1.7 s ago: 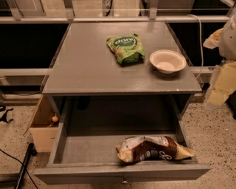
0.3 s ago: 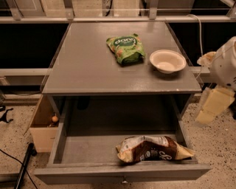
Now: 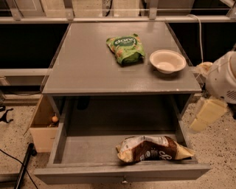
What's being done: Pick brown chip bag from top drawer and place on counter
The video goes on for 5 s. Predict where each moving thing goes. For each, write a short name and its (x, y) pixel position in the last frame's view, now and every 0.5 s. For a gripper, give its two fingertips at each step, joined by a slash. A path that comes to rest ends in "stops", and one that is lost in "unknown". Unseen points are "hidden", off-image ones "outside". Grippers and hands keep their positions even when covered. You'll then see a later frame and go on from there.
robot gripper: (192, 70)/(190, 131) (186, 83)/(178, 141) (180, 90)/(173, 146) (175, 94)/(169, 150) (171, 98)/(166, 153) (162, 110)/(158, 158) (152, 122)/(150, 164) (148, 124)/(144, 166) (146, 130)/(143, 161) (146, 131)/(143, 152) (146, 121)/(143, 148)

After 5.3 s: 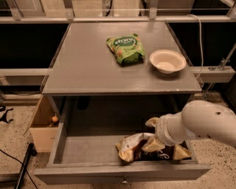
brown chip bag: (151, 148) (151, 149) (150, 149) (150, 150) (150, 150) (151, 143) (155, 131) (158, 113) (157, 110) (155, 85) (146, 61)
robot gripper: (146, 124)/(142, 149) (145, 131)/(142, 156) (145, 136)/(141, 158) (145, 137)/(142, 158) (145, 138)/(142, 157) (145, 129)/(142, 149) (149, 116)/(145, 136) (151, 95)/(146, 120) (149, 93)/(145, 117) (148, 64)/(142, 93) (139, 38)/(133, 70)

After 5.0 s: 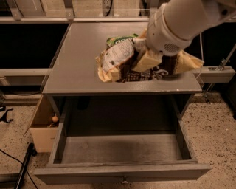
brown chip bag: (146, 61) (124, 52) (117, 50) (115, 51) (110, 51) (106, 52) (104, 55) (106, 57) stops
robot gripper: (139, 38)/(133, 70) (119, 32)/(116, 60) (112, 31)/(110, 57) (111, 32)/(108, 57) (107, 34)/(105, 57) (103, 36)/(101, 57) (101, 39)/(100, 59) (101, 41)/(101, 62) (102, 44)/(102, 63) (102, 44)/(102, 63) (101, 42)/(103, 66)

